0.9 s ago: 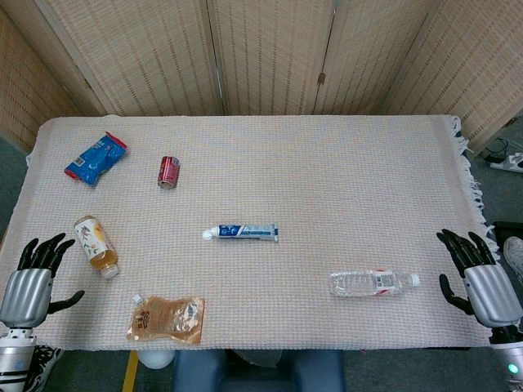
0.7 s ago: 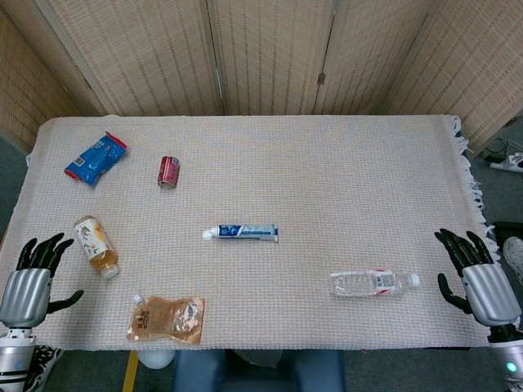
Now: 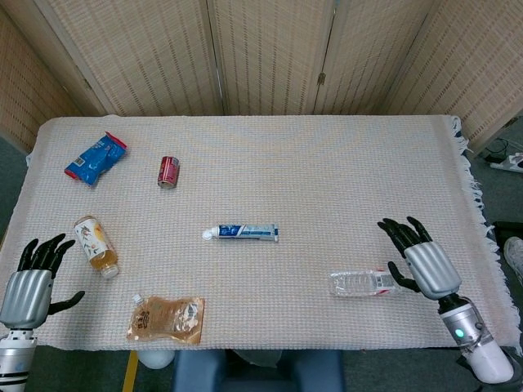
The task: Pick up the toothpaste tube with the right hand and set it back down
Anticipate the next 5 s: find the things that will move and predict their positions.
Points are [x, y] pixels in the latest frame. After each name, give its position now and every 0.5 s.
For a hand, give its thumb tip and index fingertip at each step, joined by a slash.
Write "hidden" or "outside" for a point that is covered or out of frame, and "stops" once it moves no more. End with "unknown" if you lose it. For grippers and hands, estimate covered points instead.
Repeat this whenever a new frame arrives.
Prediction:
blue and white toothpaste tube: [243, 233] [243, 233] [243, 233] [243, 233] [243, 233] [239, 234] [235, 243] [231, 268] [222, 282] [217, 285] [214, 290]
left robot hand: [85, 292]/[75, 240] [83, 293]/[74, 242] [79, 296]/[69, 244] [76, 298]/[66, 246] [74, 299]/[63, 247] [78, 296]/[68, 244] [102, 287]/[97, 233] [144, 282]/[146, 226] [174, 287]/[183, 232] [182, 293]/[192, 236] [186, 295]/[195, 238]
right robot hand: [390, 262]/[378, 223] [307, 269]/[288, 216] [271, 254]/[256, 218] [255, 246]/[243, 218] [247, 242]/[237, 221] [242, 240]/[235, 225] [241, 250]/[235, 235] [239, 275]/[232, 260] [229, 288]/[221, 274] [223, 292]/[215, 277] [221, 296]/[212, 282]

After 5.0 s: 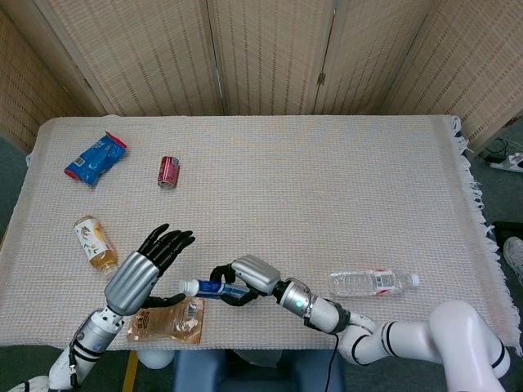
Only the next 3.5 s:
blue and white toothpaste tube: [214, 290] [211, 286] [199, 289] [193, 291] [191, 291] [195, 290] [231, 268] [242, 254]
left robot hand: [186, 295]/[195, 238] [186, 305]/[186, 234] [188, 301]/[202, 237] [193, 302]/[210, 241] [198, 304]/[212, 244] [192, 302]/[205, 242] [174, 296]/[184, 234] [156, 282]/[158, 225]
right robot hand: [221, 296]/[212, 282] [217, 293]/[208, 278] [202, 297]/[194, 281] [195, 298]/[188, 282] [195, 298]/[187, 283] [198, 297]/[191, 281] [236, 274]/[227, 260] [264, 247]/[246, 225]

